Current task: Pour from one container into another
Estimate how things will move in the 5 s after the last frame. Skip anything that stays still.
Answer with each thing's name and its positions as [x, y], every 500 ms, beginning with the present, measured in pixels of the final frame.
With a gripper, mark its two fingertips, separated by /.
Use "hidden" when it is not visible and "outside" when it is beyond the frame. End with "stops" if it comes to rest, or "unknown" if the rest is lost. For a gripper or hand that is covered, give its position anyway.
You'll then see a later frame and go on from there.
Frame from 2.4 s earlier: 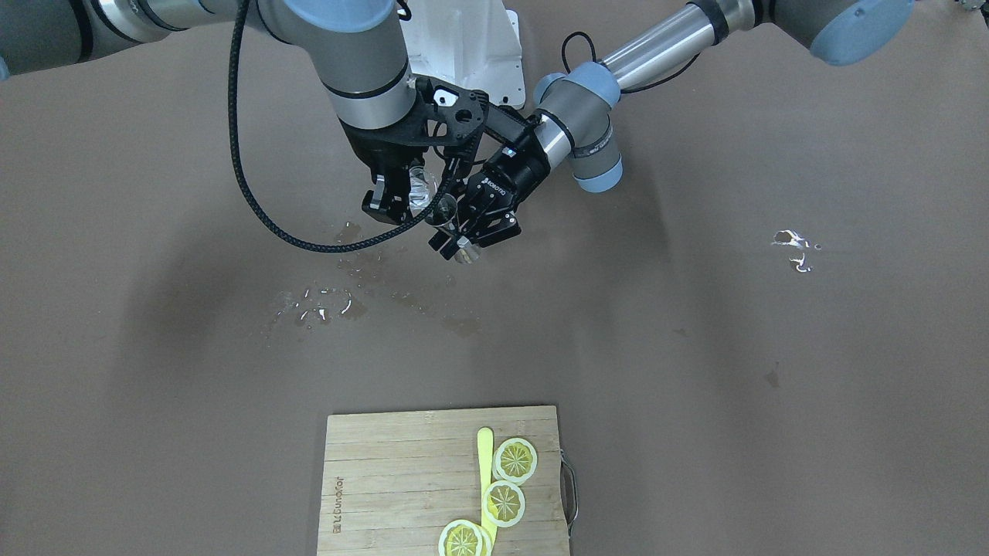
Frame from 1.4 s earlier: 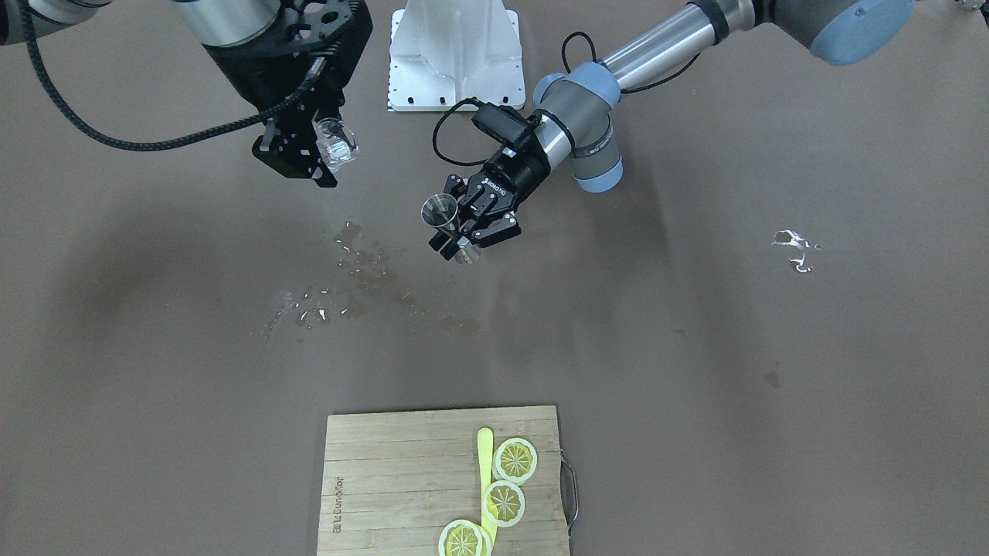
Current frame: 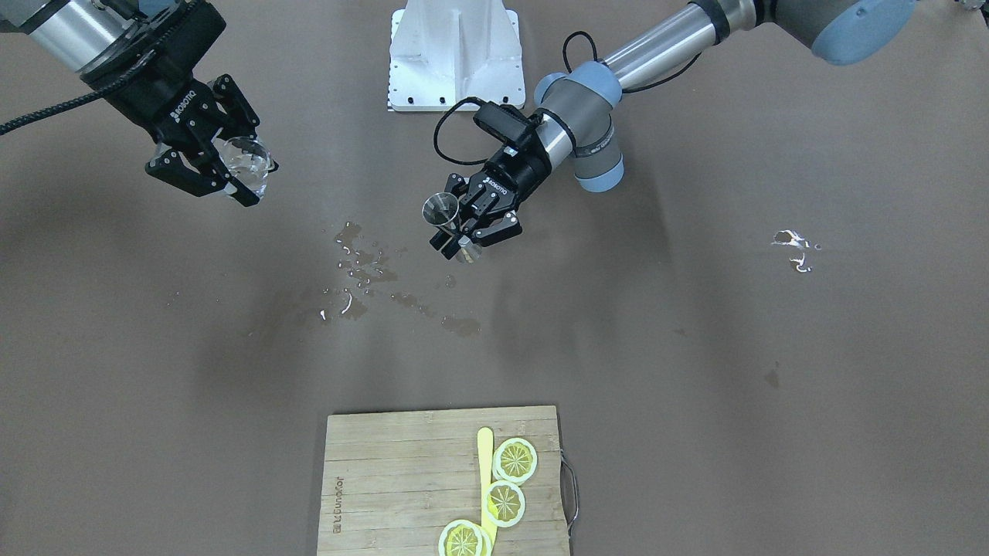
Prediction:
small clear glass cup: [247, 164] [222, 198] [196, 232] [176, 256] [160, 271] [144, 286] [147, 293] [150, 300] [153, 304] [157, 308] [159, 310]
steel jigger: [451, 227] [467, 234] [482, 242] [526, 244] [599, 241] [672, 238] [726, 265] [776, 290] [782, 291] stops
robot's left gripper: [443, 257]/[434, 249] [453, 258]/[444, 250] [476, 275]/[465, 267] [508, 280]/[496, 273] [591, 277]/[577, 270] [663, 277]/[648, 271] [703, 304]/[688, 298] [772, 326]/[757, 322] [798, 326]/[785, 326] [804, 320]/[793, 323] [784, 313]/[772, 315]
robot's right gripper: [275, 175]/[258, 204] [260, 196]/[242, 226] [234, 235]/[216, 264] [197, 260]/[181, 288] [177, 273]/[161, 300] [171, 282]/[156, 308] [170, 287]/[155, 313] [175, 294]/[161, 321] [177, 296]/[162, 322] [181, 292]/[160, 328] [180, 284]/[152, 333]

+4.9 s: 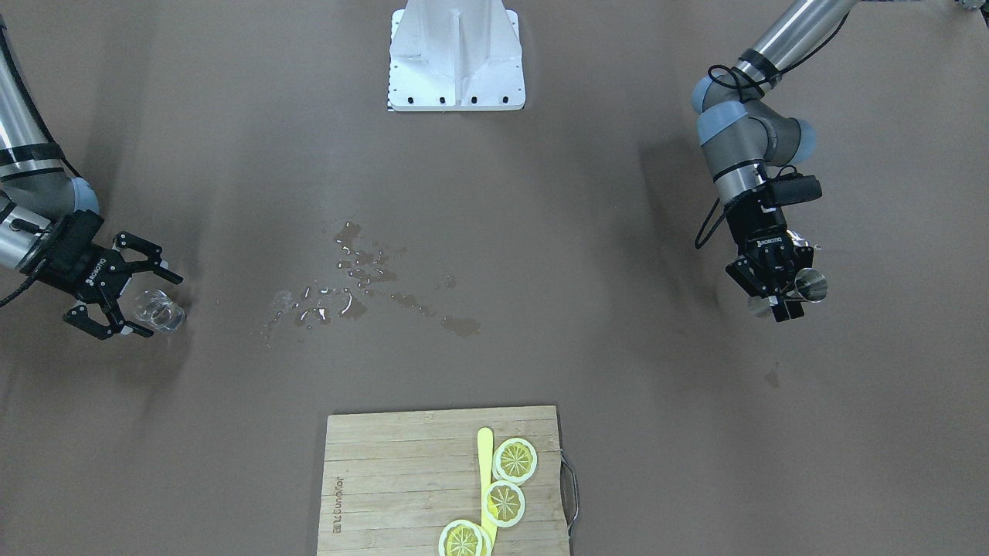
steel jigger: [793, 292] [769, 278] [746, 265] [732, 258] [729, 260] stops
robot's left gripper: [797, 318]/[785, 321] [749, 291]/[737, 293] [739, 283]/[728, 285] [740, 285]/[729, 287] [737, 284]/[726, 286] [736, 283]/[724, 286] [743, 281]/[718, 286] [752, 268]/[706, 277] [748, 237]/[697, 244] [765, 204]/[709, 209] [760, 178]/[696, 182]
robot's right gripper: [180, 284]/[152, 333] [179, 284]/[151, 333] [175, 286]/[145, 336] [167, 288]/[135, 339] [166, 287]/[131, 341] [159, 311]/[117, 369] [158, 334]/[109, 391] [151, 351]/[97, 403] [107, 376]/[39, 418] [33, 383]/outside outside

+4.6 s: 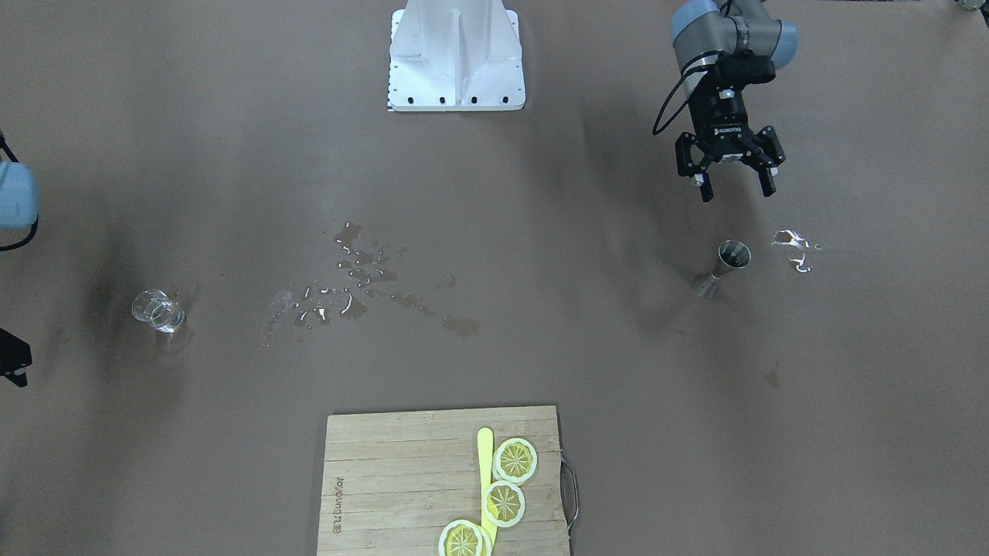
robot's left gripper: [768, 197]/[711, 203] [756, 179]/[690, 183] [761, 220]/[684, 220] [823, 285]/[741, 285] [915, 327]/[838, 329] [976, 303]/[906, 306] outside/[983, 233] outside outside stops
robot's right gripper: [20, 381]/outside outside outside outside outside outside stops

